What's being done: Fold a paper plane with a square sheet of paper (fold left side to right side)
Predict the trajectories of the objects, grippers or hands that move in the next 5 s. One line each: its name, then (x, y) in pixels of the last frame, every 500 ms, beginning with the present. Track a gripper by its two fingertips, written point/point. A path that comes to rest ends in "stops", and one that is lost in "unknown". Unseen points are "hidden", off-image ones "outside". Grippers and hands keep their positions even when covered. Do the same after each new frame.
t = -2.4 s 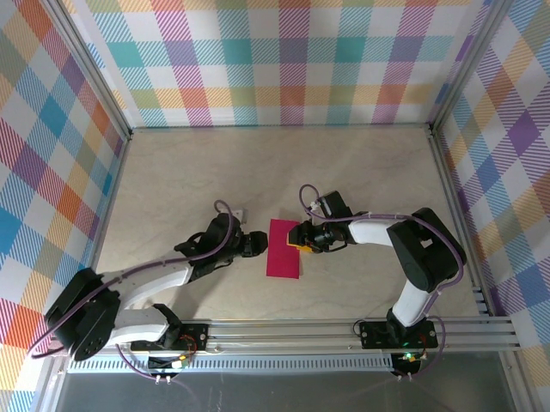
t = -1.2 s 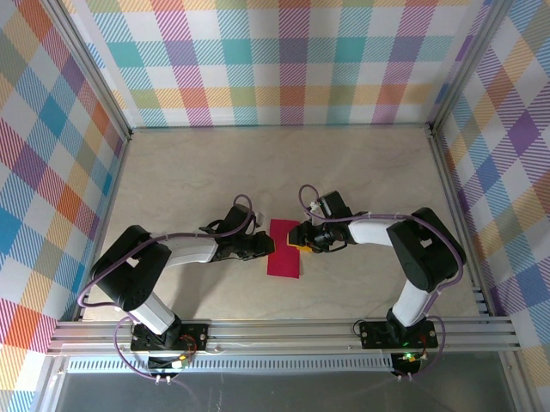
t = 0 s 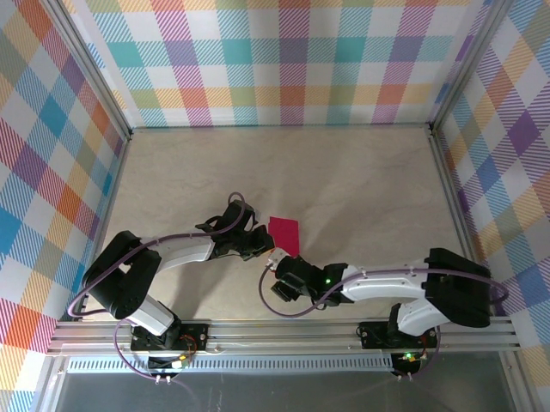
robot's left gripper: (273, 246)/(273, 246) (273, 247)/(273, 247) (262, 241)/(270, 237) (265, 228)/(269, 227) (275, 240)/(276, 240) (277, 241)/(277, 241) (278, 241)/(279, 241) (279, 241)/(279, 241) (278, 241)/(279, 241) (278, 240)/(279, 240) (271, 228)/(276, 228)
robot's right gripper: (279, 282)/(292, 265) (275, 273)/(281, 264) (277, 266)/(277, 266) (277, 271)/(277, 270) (276, 270)/(276, 270) (281, 268)/(282, 268) (288, 263)/(288, 263) stops

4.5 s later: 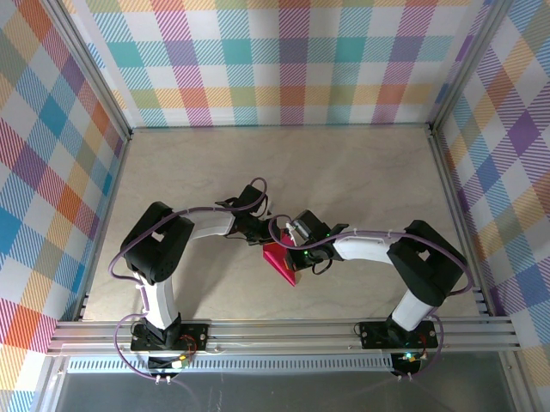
robot's left gripper: (278, 240)/(279, 240) (271, 228)/(276, 228) (273, 252)/(276, 252) stops
robot's right gripper: (290, 264)/(290, 263) (288, 264)/(290, 263) (288, 264)/(290, 263) (288, 264)/(290, 263) (287, 264)/(290, 263) (289, 260)/(296, 258) (287, 262)/(291, 261) (282, 276)/(284, 276) (284, 279)/(287, 279) (288, 284)/(290, 284) (286, 274)/(287, 274)

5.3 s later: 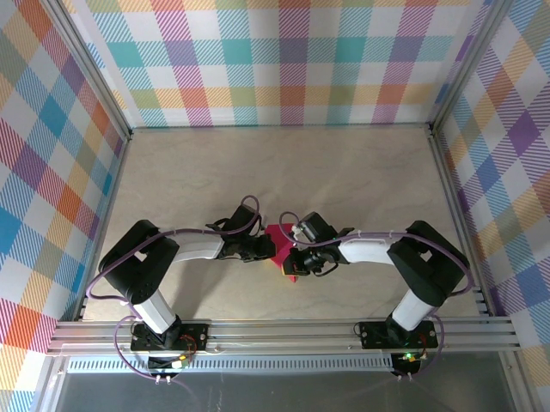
robot's left gripper: (274, 254)/(275, 253) (274, 250)/(275, 250) (280, 257)/(281, 257) (282, 259)/(283, 259) (281, 260)/(282, 260) (273, 252)/(273, 252) (256, 240)/(256, 240) (272, 252)/(272, 252) stops

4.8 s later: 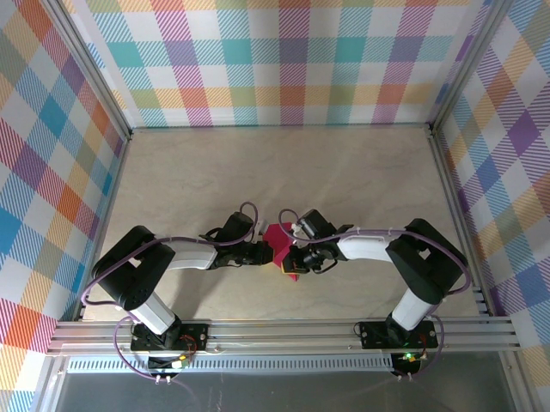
robot's left gripper: (273, 256)/(273, 256) (273, 256)/(273, 256) (273, 256)/(273, 256) (273, 256)/(273, 256) (270, 240)/(277, 241) (245, 231)/(258, 231) (243, 231)/(256, 228) (258, 228)/(268, 225) (268, 231)/(271, 229) stops
robot's right gripper: (285, 271)/(285, 271) (278, 266)/(278, 266) (279, 267)/(279, 267) (295, 282)/(295, 282) (301, 261)/(306, 261) (291, 253)/(301, 253) (290, 252)/(291, 252) (294, 248)/(294, 248) (294, 248)/(294, 248) (300, 243)/(307, 242) (280, 267)/(294, 258)

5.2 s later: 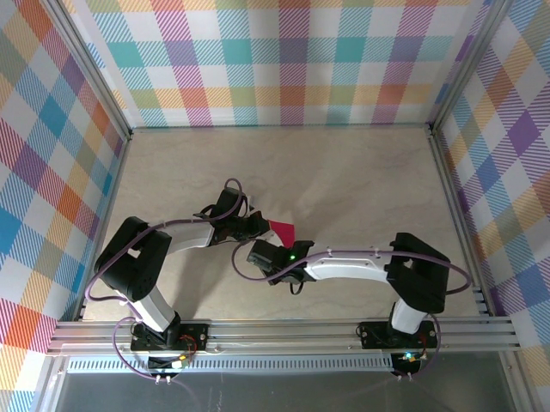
robot's left gripper: (271, 231)/(271, 231) (270, 232)/(270, 232) (270, 231)/(270, 231) (257, 223)/(264, 220) (250, 231)/(258, 228) (265, 244)/(273, 241) (270, 249)/(278, 247) (273, 248)/(282, 246) stops
robot's right gripper: (272, 269)/(286, 259) (277, 269)/(289, 260) (284, 265)/(284, 264) (293, 266)/(293, 266) (294, 266)/(294, 266) (288, 263)/(288, 263) (288, 264)/(288, 264) (288, 265)/(288, 265) (288, 261)/(292, 261) (289, 253)/(296, 254) (285, 253)/(289, 253)

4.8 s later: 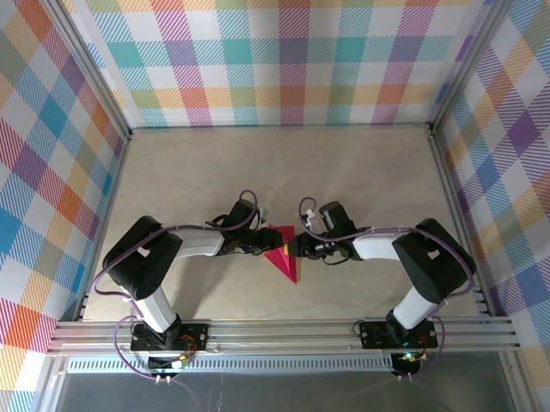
robot's left gripper: (275, 247)/(283, 244) (275, 246)/(283, 244) (275, 246)/(283, 244) (275, 246)/(283, 244) (275, 246)/(283, 244) (271, 241)/(278, 239) (285, 241)/(286, 241) (282, 247)/(282, 247) stops
robot's right gripper: (286, 252)/(291, 253) (289, 254)/(291, 255) (293, 254)/(294, 254) (294, 254)/(294, 254) (294, 254)/(294, 254) (293, 255)/(293, 255) (293, 255)/(293, 255) (293, 255)/(293, 255) (291, 254)/(294, 254) (290, 246)/(297, 246) (287, 264)/(288, 264)

